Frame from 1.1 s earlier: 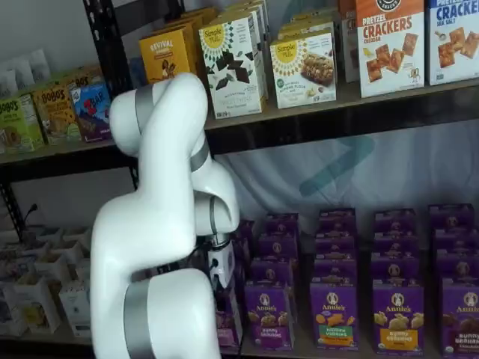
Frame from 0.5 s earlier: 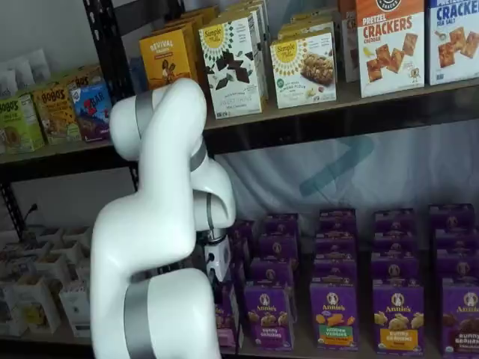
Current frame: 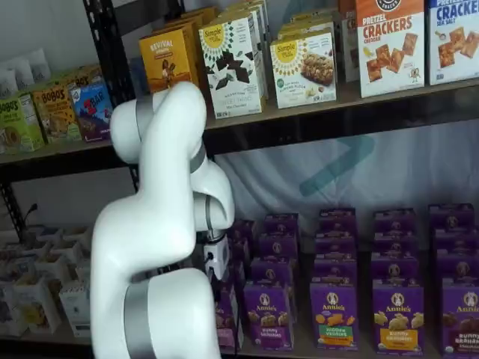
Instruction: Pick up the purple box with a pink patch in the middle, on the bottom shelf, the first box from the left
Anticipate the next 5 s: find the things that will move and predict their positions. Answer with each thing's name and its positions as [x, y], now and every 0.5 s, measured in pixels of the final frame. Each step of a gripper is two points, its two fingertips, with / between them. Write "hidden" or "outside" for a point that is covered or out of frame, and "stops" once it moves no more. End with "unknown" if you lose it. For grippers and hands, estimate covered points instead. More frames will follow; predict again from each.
purple box with pink patch: [215, 316] [215, 316] [215, 316] [215, 316] [215, 316] [215, 316] [214, 318] [214, 319] [214, 320] [213, 322] [212, 325]
gripper: [218, 298]/[226, 276] [217, 302]/[225, 279] [217, 307]/[225, 285] [216, 313]/[224, 291] [217, 316]/[225, 293] [218, 315]/[224, 297] [219, 314]/[223, 302] [219, 313]/[223, 303] stops

